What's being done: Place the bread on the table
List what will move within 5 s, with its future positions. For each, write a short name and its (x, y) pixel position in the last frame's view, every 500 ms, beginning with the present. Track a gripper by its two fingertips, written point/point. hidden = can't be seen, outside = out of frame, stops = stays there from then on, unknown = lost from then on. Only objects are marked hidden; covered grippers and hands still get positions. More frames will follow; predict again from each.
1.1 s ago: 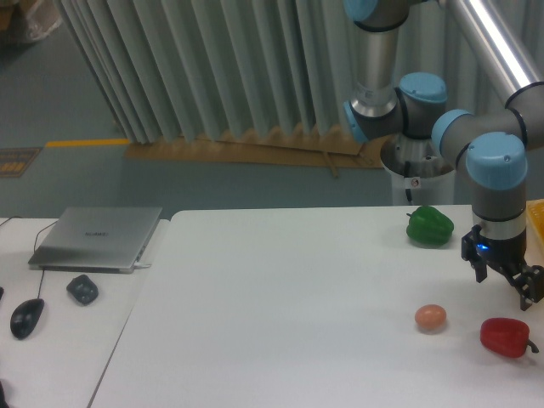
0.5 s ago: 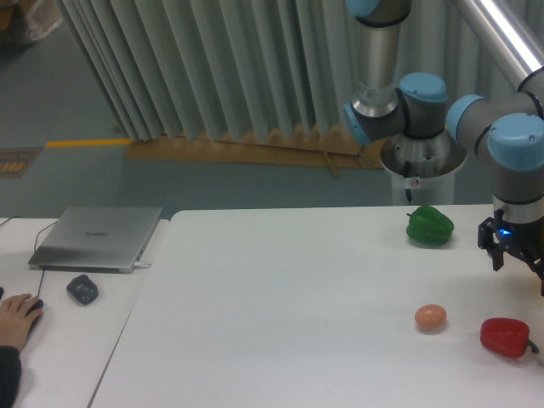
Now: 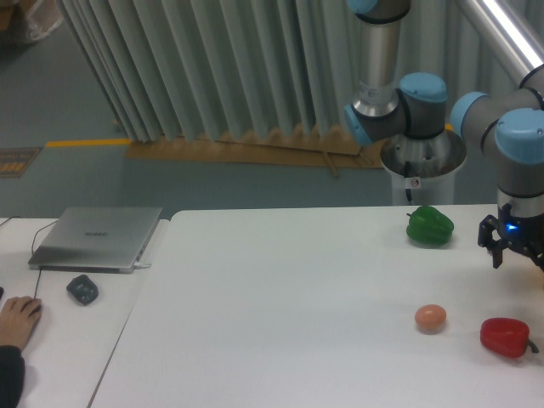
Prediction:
gripper: outside/(498, 268) outside/(517, 258) outside/(540, 231) outside outside outside outside outside outside outside outside

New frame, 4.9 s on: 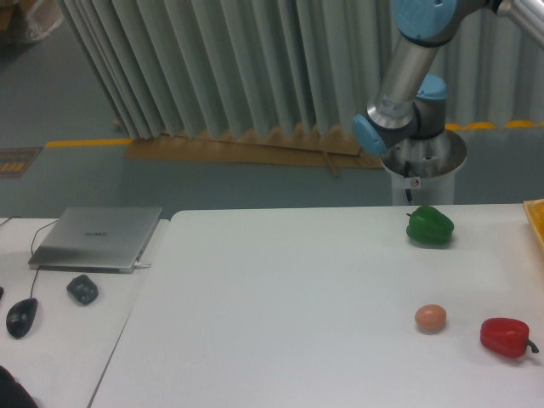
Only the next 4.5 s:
golden bread roll: hidden hidden hidden hidden hidden hidden (485, 286) (493, 291) (490, 289) (474, 278)
gripper: outside outside outside outside outside (542, 275)/(528, 269) (495, 284)/(480, 279) (493, 292)/(466, 282) (506, 293)/(457, 275) (505, 292)/(457, 274)

